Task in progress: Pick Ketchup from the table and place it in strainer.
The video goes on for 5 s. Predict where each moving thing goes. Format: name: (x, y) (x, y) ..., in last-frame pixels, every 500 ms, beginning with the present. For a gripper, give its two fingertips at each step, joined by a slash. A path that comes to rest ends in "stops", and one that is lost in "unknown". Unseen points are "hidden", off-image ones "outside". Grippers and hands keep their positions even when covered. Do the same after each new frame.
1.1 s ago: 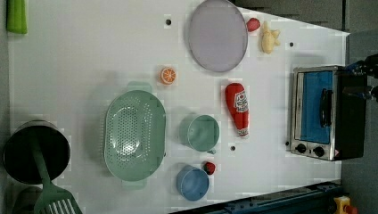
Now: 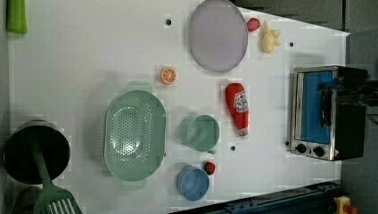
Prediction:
red ketchup bottle: (238, 107) (238, 107) (238, 107) (237, 109) (236, 111) (238, 110) (241, 114) (245, 118) (204, 133) (147, 145) (131, 145)
robot gripper: (318, 86)/(327, 88) (282, 96)/(296, 95) (252, 104)/(269, 102) (241, 109)/(256, 106) (229, 113)/(243, 111) (231, 111)/(245, 110) (233, 114)/(247, 113) (234, 118)/(249, 116) (193, 132)/(212, 129) (136, 144)/(158, 140) (161, 134)/(180, 138)

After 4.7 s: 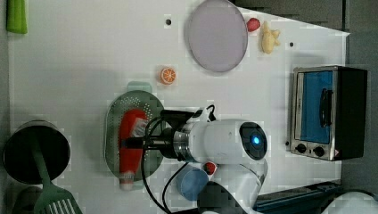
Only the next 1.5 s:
robot gripper: (122, 143)/(143, 140) (192, 127)/(209, 136) (263, 111)/(275, 132) (325, 96)/(333, 128)

